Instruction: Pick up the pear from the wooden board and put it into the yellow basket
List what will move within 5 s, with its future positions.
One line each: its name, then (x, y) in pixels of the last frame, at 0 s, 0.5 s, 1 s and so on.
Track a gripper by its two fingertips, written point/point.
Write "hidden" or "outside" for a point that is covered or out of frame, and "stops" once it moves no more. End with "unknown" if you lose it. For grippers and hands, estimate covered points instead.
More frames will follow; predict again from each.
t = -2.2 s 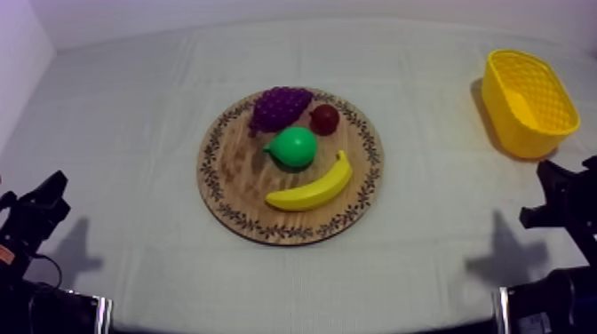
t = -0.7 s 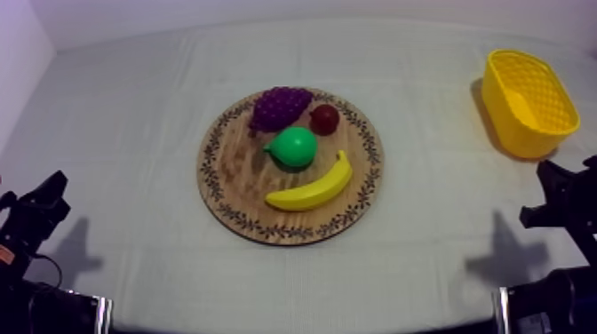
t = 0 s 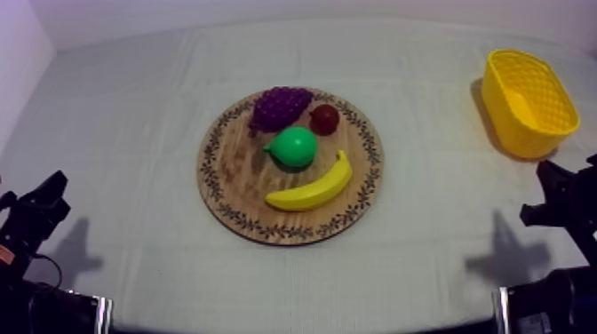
green toy pear: (294, 147) (294, 147) (294, 147) (294, 147) (294, 147) (294, 147) (294, 147) (294, 147) (294, 147) (294, 146) (296, 121)
robot's right gripper: (547, 170)/(548, 170) (551, 168)/(552, 168) (565, 110)/(566, 109) (495, 45)/(495, 44) (407, 73)/(420, 58) (348, 128)/(373, 87) (307, 151)/(336, 102) (288, 158)/(318, 113) (282, 164)/(310, 120) (281, 173)/(302, 136) (285, 152)/(305, 120)

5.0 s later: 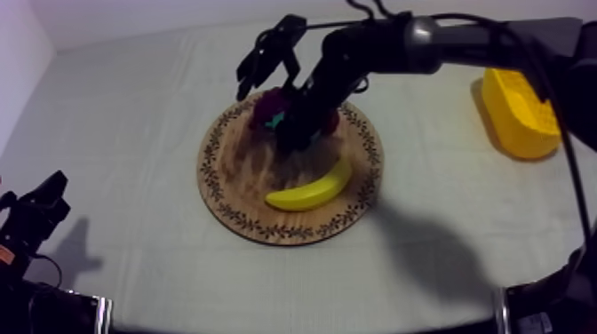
green toy pear: (296, 121) hidden hidden hidden (550, 83) (542, 98) (538, 111) (536, 123) (533, 127) (528, 124) (528, 125)
robot's right gripper: (285, 152)/(305, 120) (336, 30)/(367, 9) outside (531, 41)/(561, 47) (529, 87)/(557, 92) (519, 105)/(547, 108) (516, 108)/(545, 111) (514, 107)/(548, 111) (522, 96)/(536, 97) (518, 85)/(519, 85) (523, 116)/(524, 116)

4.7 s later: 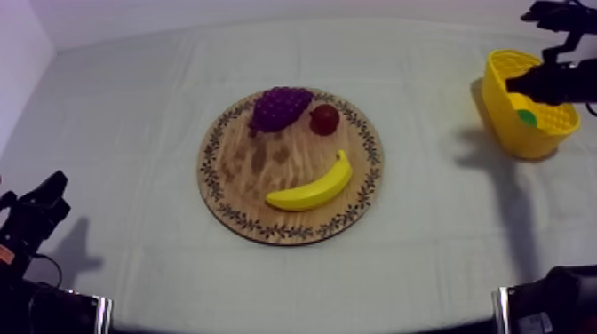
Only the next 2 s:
robot's right gripper: (519, 90)/(520, 90) (521, 143)/(522, 143) (535, 171)/(536, 171) (541, 173)/(542, 172) (541, 172)/(541, 172)

